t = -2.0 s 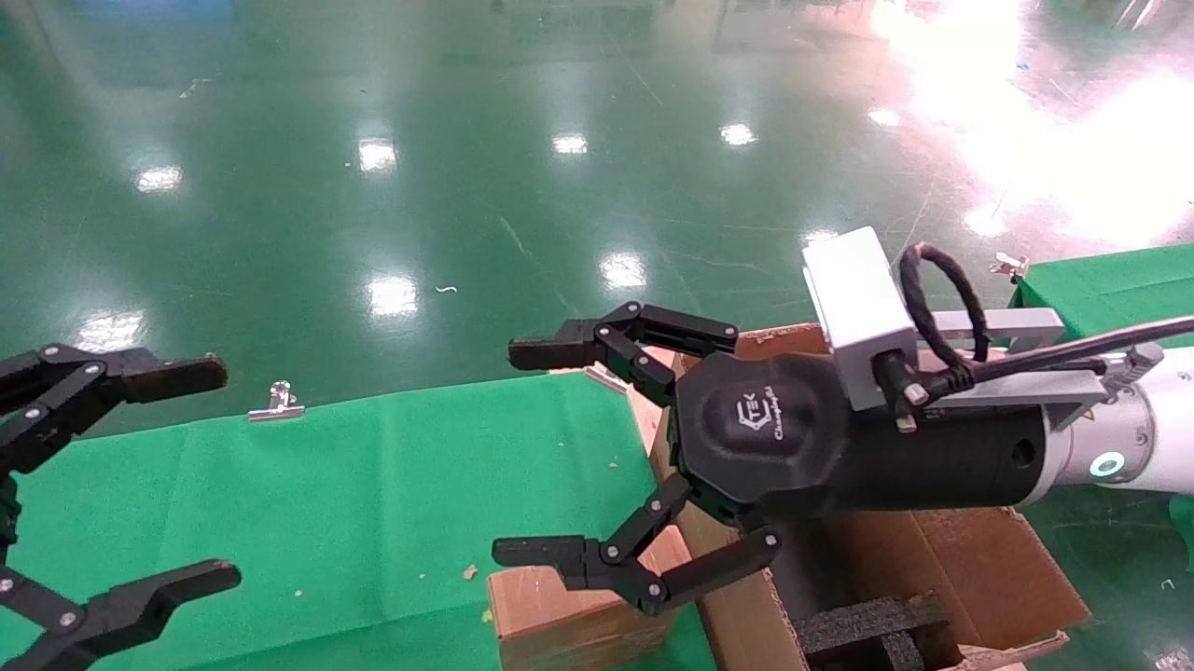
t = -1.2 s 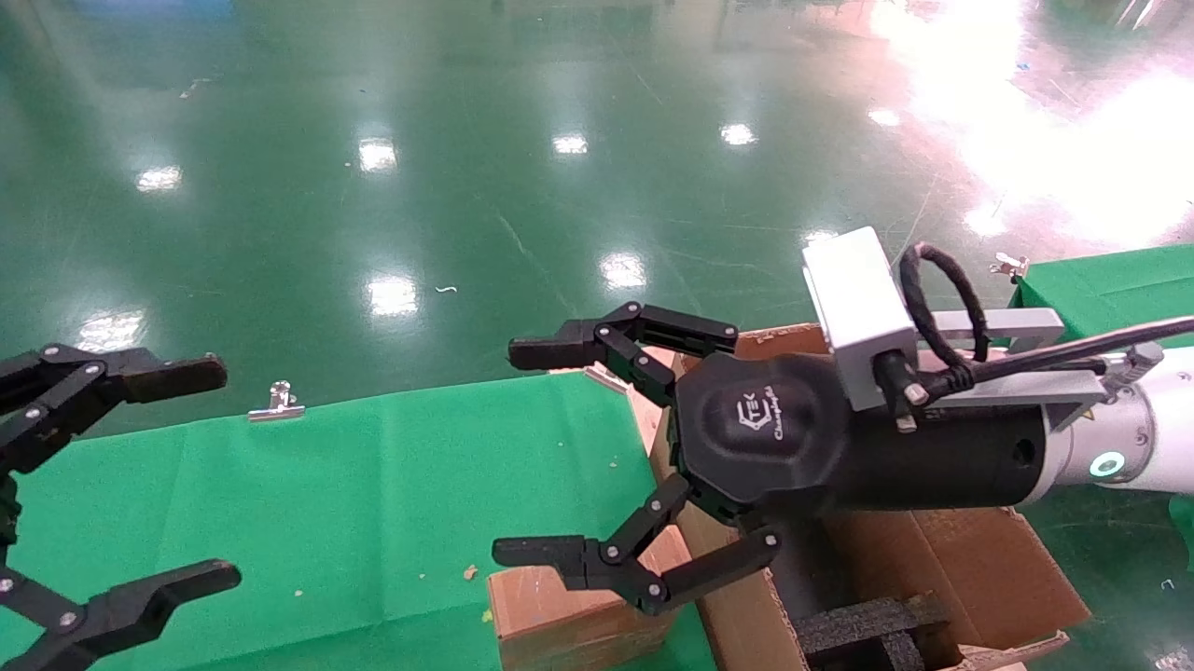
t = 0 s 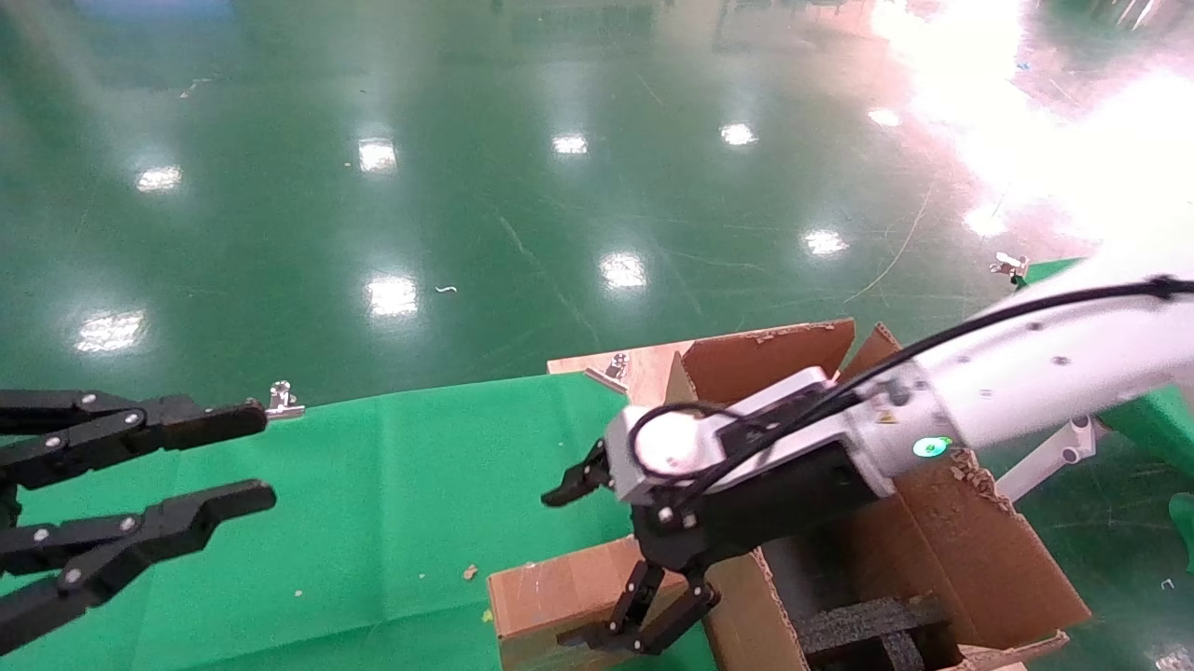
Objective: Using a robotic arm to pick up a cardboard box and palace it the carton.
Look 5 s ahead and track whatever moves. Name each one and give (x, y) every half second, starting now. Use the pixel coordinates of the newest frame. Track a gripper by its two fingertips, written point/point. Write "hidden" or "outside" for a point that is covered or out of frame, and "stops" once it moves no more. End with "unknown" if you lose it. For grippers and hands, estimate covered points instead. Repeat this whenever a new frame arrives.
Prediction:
small brown cardboard box: (586, 608) (586, 608) (586, 608) (585, 603) (582, 592) (579, 580) (568, 471) (663, 362) (826, 362) (882, 405) (937, 448)
robot's left gripper: (117, 540)/(110, 435) (128, 498)/(125, 465) (129, 486)/(128, 476) (127, 502)/(124, 461) (112, 550)/(103, 428) (88, 588)/(79, 409) (81, 597)/(72, 405) stops
robot's right gripper: (559, 628)/(545, 514) (602, 640)/(571, 543) (629, 647)/(587, 559) (627, 648)/(587, 564) (614, 637)/(587, 580) (597, 599)/(586, 573) (580, 441)/(573, 421) (652, 340)/(647, 320) (854, 344)/(852, 327) (955, 413)/(959, 401) (987, 431)/(995, 426)

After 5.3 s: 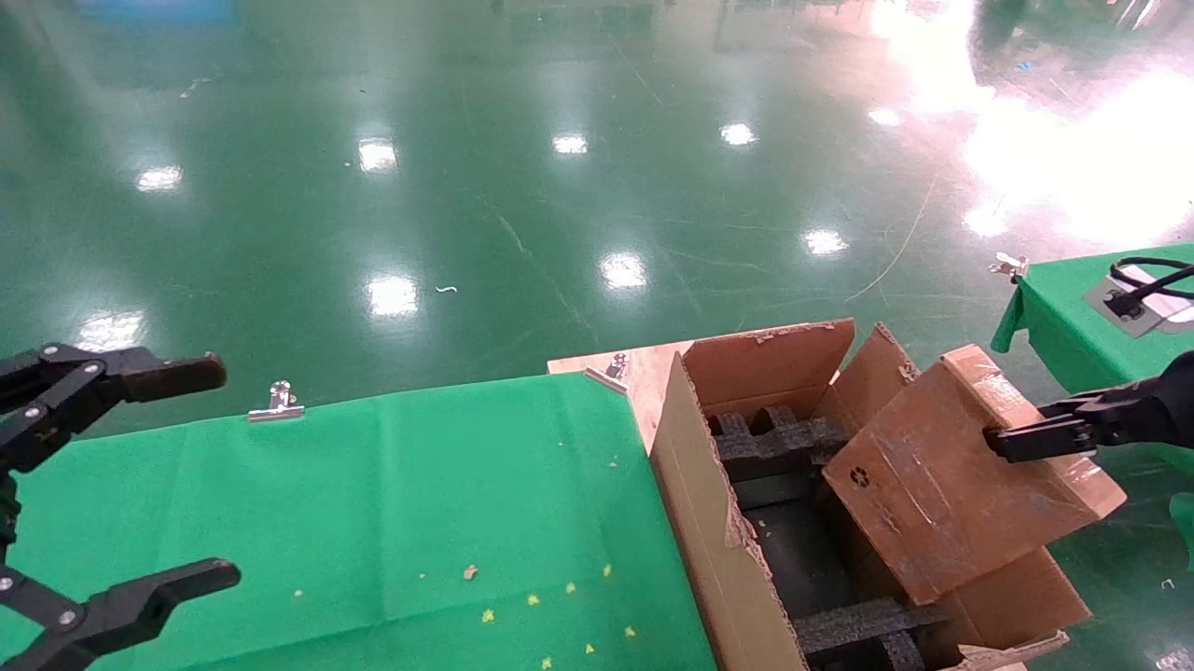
small brown cardboard box: (970, 473) (947, 467) (933, 472) (915, 485) (897, 500) (885, 514) (882, 520) (880, 522) (866, 531) (851, 542) (851, 542)
robot's right gripper: (983, 429)/(992, 424) (950, 419)/(960, 416) (945, 433)/(956, 430) (917, 448)/(927, 444) (892, 468)/(902, 464) (880, 492)/(890, 488) (877, 504)/(886, 500) (874, 505)/(887, 500) (868, 497)/(895, 486) (853, 448)/(897, 431) (745, 375)/(793, 352)

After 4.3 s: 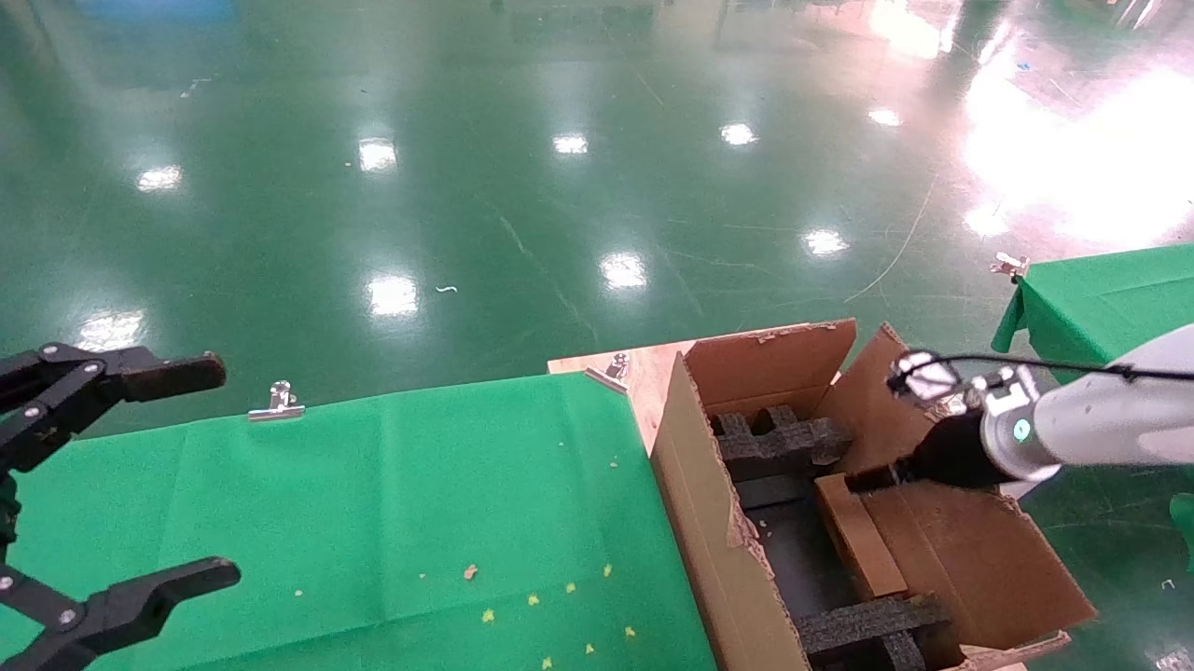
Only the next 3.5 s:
robot's right gripper: (863, 479)/(900, 465) (800, 389)/(849, 368) (693, 389)/(737, 363) (633, 408)/(672, 368) (546, 449)/(575, 376) (498, 493)/(516, 382) (493, 527)/(502, 382) (505, 543)/(510, 381)

